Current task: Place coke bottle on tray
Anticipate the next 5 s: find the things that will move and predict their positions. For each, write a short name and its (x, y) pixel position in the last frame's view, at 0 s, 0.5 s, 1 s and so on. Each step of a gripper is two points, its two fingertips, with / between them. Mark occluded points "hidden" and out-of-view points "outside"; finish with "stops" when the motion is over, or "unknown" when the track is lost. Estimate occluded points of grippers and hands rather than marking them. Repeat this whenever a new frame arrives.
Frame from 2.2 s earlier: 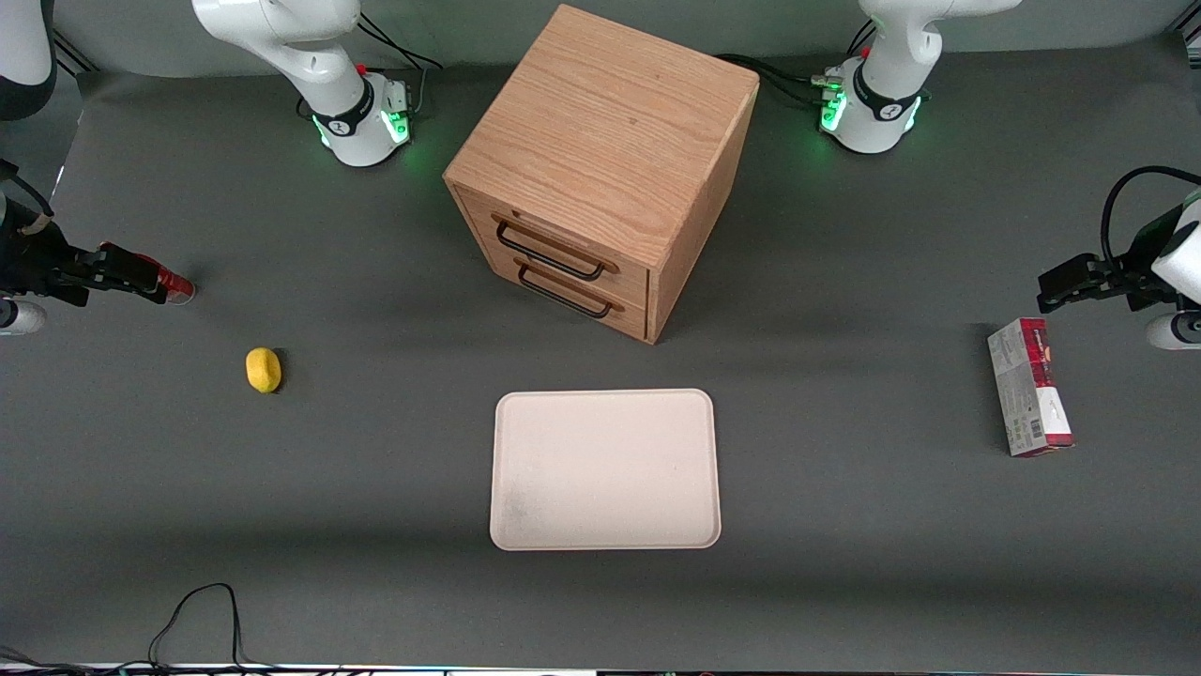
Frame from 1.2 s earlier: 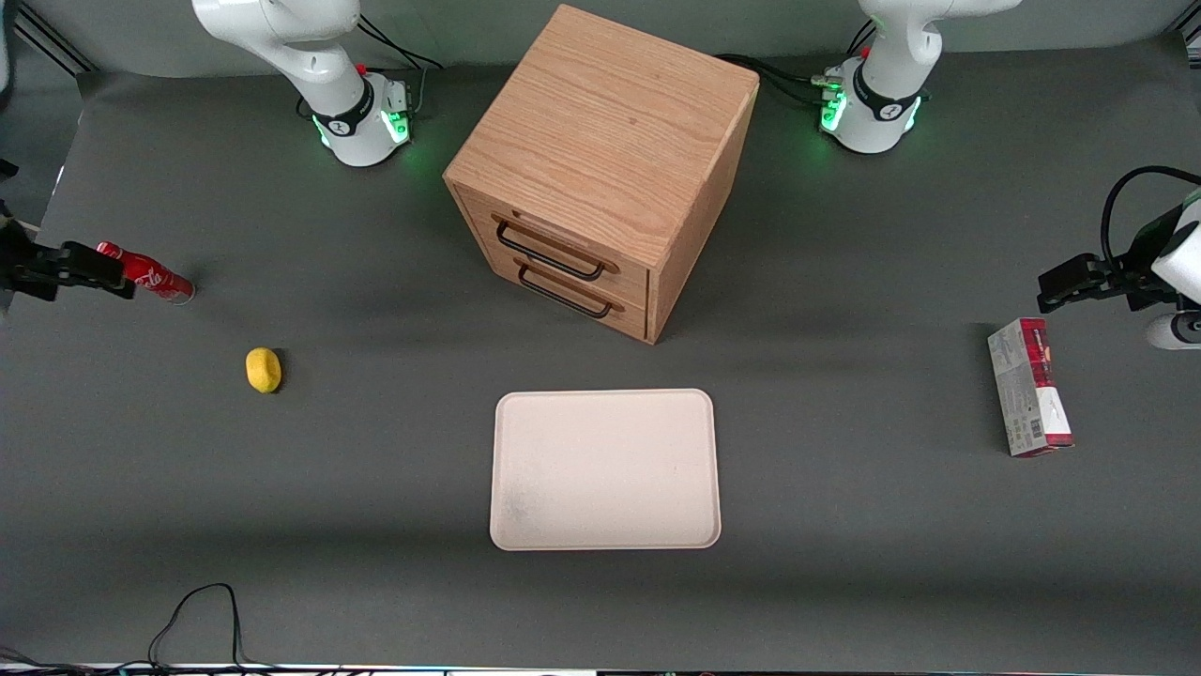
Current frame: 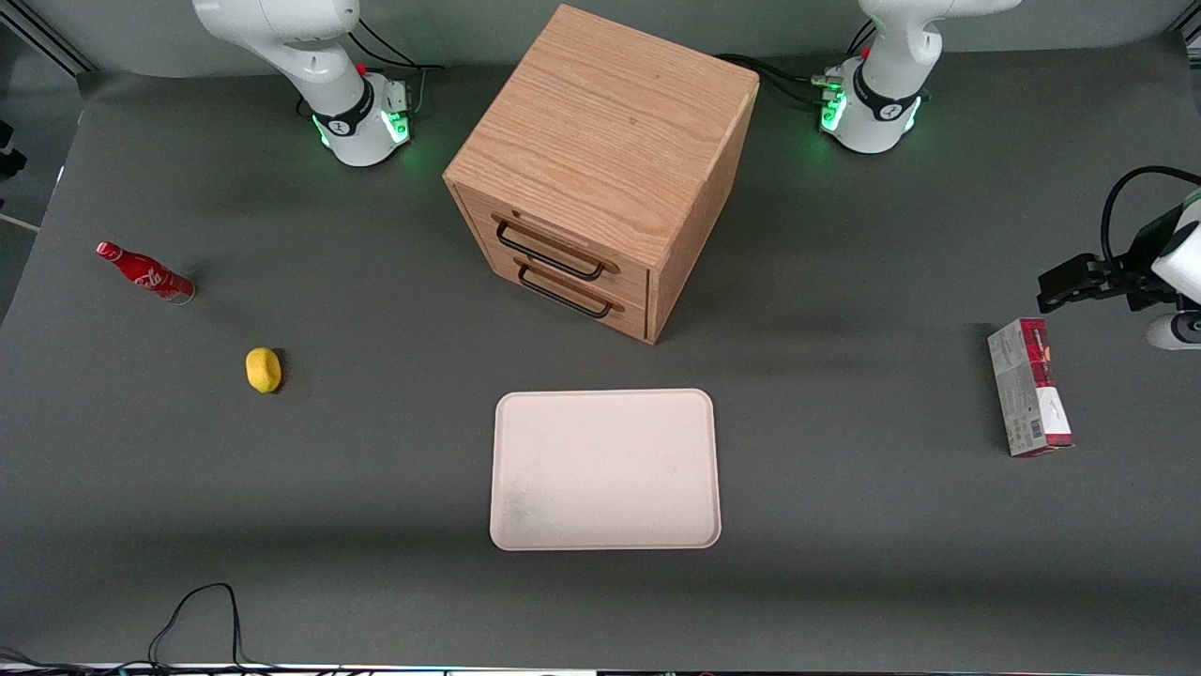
red coke bottle: (150, 274) (150, 274) (150, 274) (150, 274) (150, 274) (150, 274) (151, 274) (124, 273) (100, 282) (180, 315) (259, 347)
gripper: outside/(22, 167) outside/(37, 180) (26, 228)/(84, 219) (74, 252)/(126, 242) (87, 262)/(137, 252) (86, 260)/(134, 250) (110, 257)/(126, 253) (103, 256)/(120, 252) outside outside (16, 299)/(46, 286)

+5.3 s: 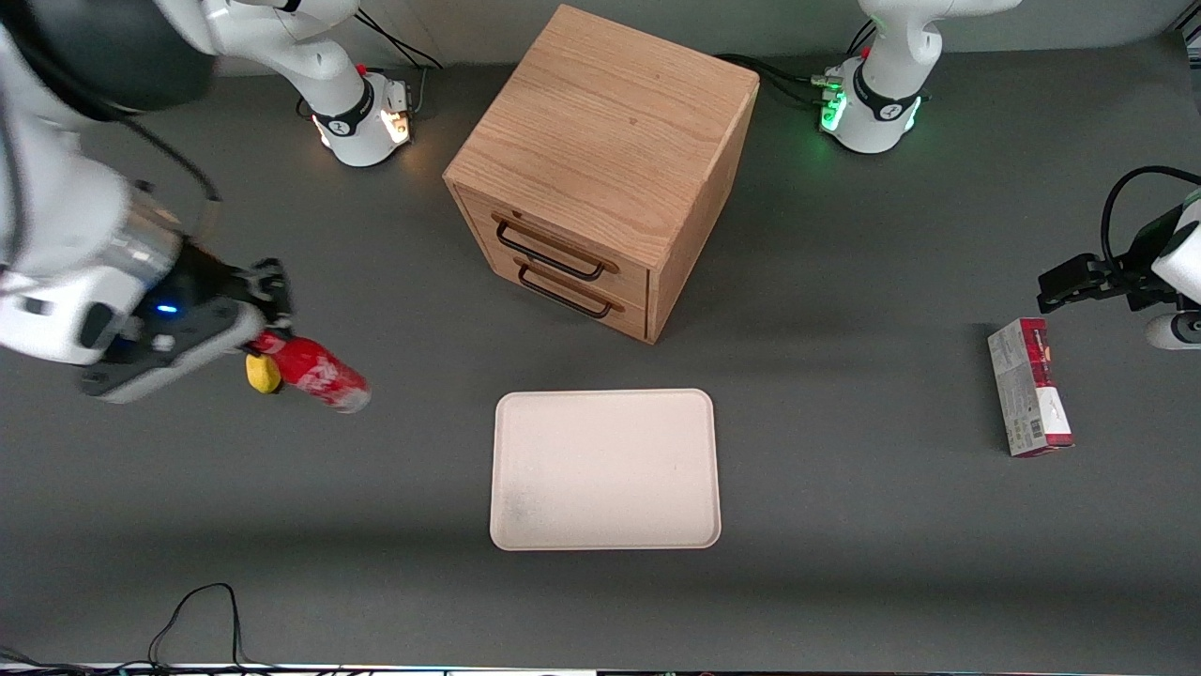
red coke bottle: (313, 370) (437, 382) (496, 405) (509, 460) (516, 476) stops
gripper: (254, 347)/(279, 334) (435, 344)/(458, 330) (467, 382)/(487, 369) (480, 447)/(499, 436) (497, 461)/(514, 450) (500, 468)/(518, 457) (485, 482)/(532, 452) (452, 451)/(511, 415) (328, 379)/(402, 345) (153, 347)/(232, 330) (83, 313)/(160, 305)

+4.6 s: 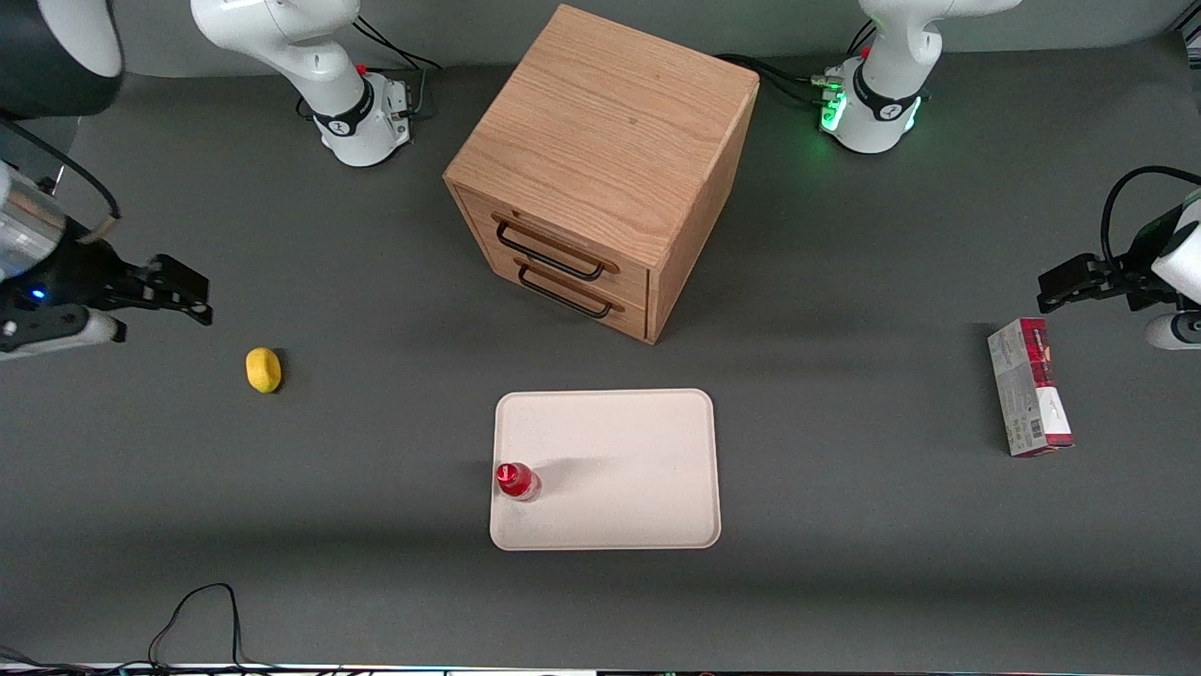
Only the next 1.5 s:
gripper: (128, 333)/(207, 319) (82, 313)/(158, 305) (83, 311)/(159, 304) (70, 308)/(145, 303)

